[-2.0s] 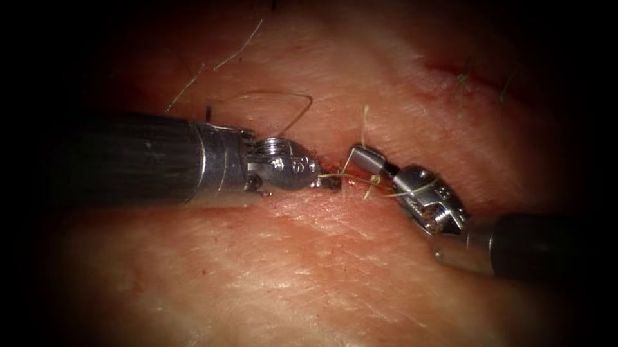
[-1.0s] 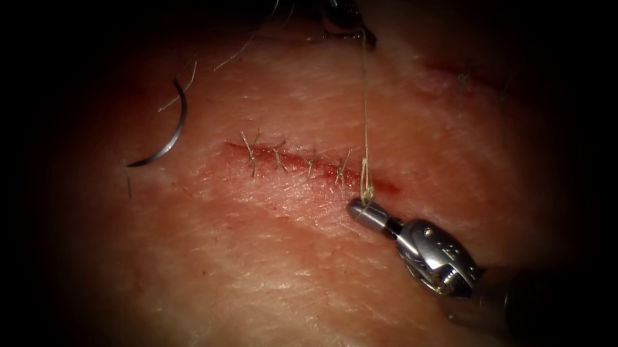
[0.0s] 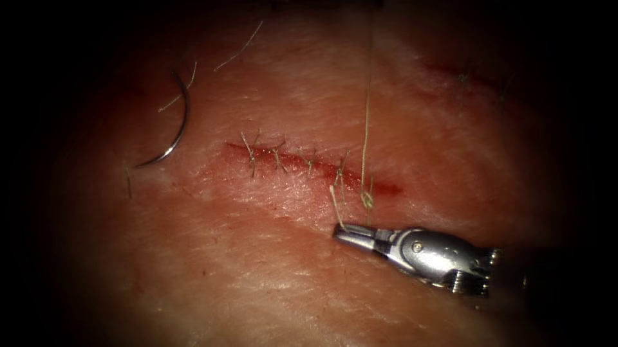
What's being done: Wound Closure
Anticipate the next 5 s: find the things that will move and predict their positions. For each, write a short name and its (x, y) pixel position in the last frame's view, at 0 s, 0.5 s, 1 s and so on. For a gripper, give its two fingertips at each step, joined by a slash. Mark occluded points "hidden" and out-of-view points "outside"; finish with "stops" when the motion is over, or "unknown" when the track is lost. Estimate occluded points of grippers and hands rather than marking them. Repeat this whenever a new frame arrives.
curved suture needle: (173, 125) (202, 120) (232, 103) (255, 82) (272, 60) (286, 49) (288, 54) (288, 58) (299, 58) (318, 59) (336, 59)
long beige suture thread: (359, 96) (352, 88) (361, 89) (367, 93) (367, 95) (360, 98) (347, 102) (350, 105) (362, 105) stops
short beige suture tail: (342, 218) (343, 206) (341, 215) (333, 232) (328, 239) (326, 241) (346, 251) (385, 268) (402, 262) (404, 261) (406, 259)
right gripper: (337, 226)/(334, 233) (340, 211)/(337, 219) (338, 220)/(335, 227) (329, 236)/(326, 244) (323, 243)/(320, 251) (322, 245)/(319, 253) (334, 254)/(327, 280) (362, 232)/(344, 287) (375, 166)/(351, 217) (359, 146)/(333, 191) (342, 126)/(315, 165)

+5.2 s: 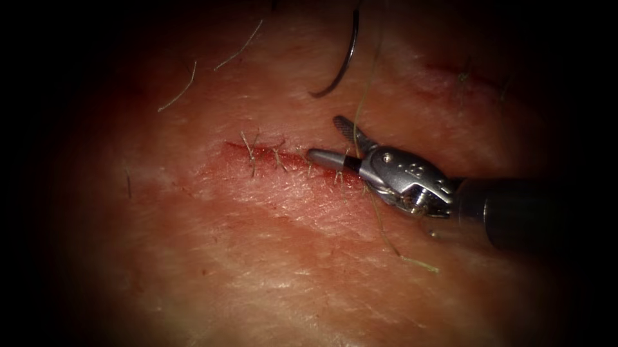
curved suture needle: (344, 60) (378, 66) (402, 69) (388, 59) (356, 46) (331, 57) (312, 85) (303, 112) (298, 117) stops
long beige suture thread: (365, 101) (373, 99) (382, 84) (396, 34) hidden hidden hidden (237, 130) (217, 152) (210, 161) (208, 162)
left gripper: outside outside outside outside outside outside outside (257, 38)/(259, 147) (182, 116)/(178, 222) (152, 147)/(146, 252) (174, 149)/(172, 237)
right gripper: (336, 119)/(308, 154) (333, 117)/(306, 153) (331, 119)/(305, 155) (343, 133)/(321, 170) (398, 145)/(377, 183) (418, 157)/(398, 195) (414, 168)/(394, 207) (409, 179)/(390, 219) (409, 183)/(390, 224) (408, 184)/(390, 226) (412, 175)/(391, 218)

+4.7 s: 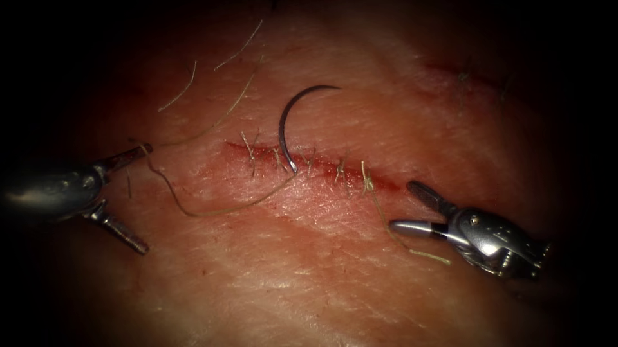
long beige suture thread: (210, 161) (207, 162) (196, 164) (195, 164) (194, 164) (194, 164) (193, 162) (191, 161) stops
short beige suture tail: (417, 254) (417, 254) (417, 254) (417, 254) (417, 254) (417, 254) (409, 236) (387, 222) (355, 209) (351, 217) (350, 217)
left gripper: (152, 147)/(147, 252) (188, 149)/(189, 227) (160, 232)/(154, 281) (275, 240)/(271, 296) (390, 248)/(389, 310) (450, 233)/(451, 297) (440, 232)/(439, 256) (413, 222)/(412, 230) (375, 207)/(374, 214) (370, 218)/(369, 225) (368, 219)/(367, 226)
right gripper: (408, 184)/(390, 226) (414, 170)/(392, 213) (425, 167)/(402, 213) (448, 168)/(424, 213) (472, 169)/(447, 213) (478, 173)/(453, 217) (470, 177)/(445, 220) (430, 180)/(408, 224) (368, 182)/(351, 228) (340, 172)/(329, 220) (325, 168)/(319, 218)

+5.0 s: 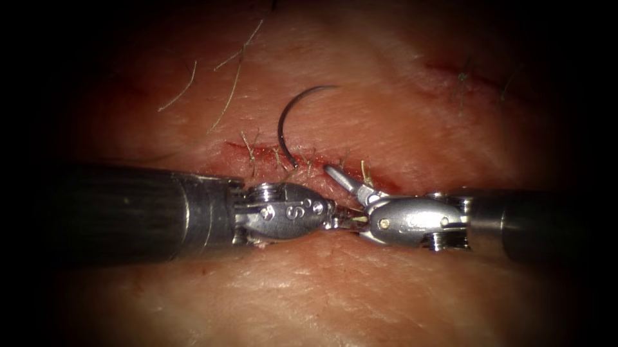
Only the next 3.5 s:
short beige suture tail: (350, 217) (339, 218) (279, 225) (254, 253) (275, 255) stops
left gripper: (368, 219)/(367, 226) (362, 220)/(360, 227) (311, 226)/(310, 233) (266, 233)/(268, 271) (227, 217)/(232, 297) (199, 213)/(202, 290) (219, 177)/(224, 250) (235, 148)/(241, 218)
right gripper: (325, 168)/(319, 218) (327, 194)/(321, 210) (371, 187)/(349, 235) (430, 196)/(405, 246) (427, 189)/(401, 238) (422, 182)/(398, 232) (417, 164)/(398, 218) (412, 149)/(399, 207)

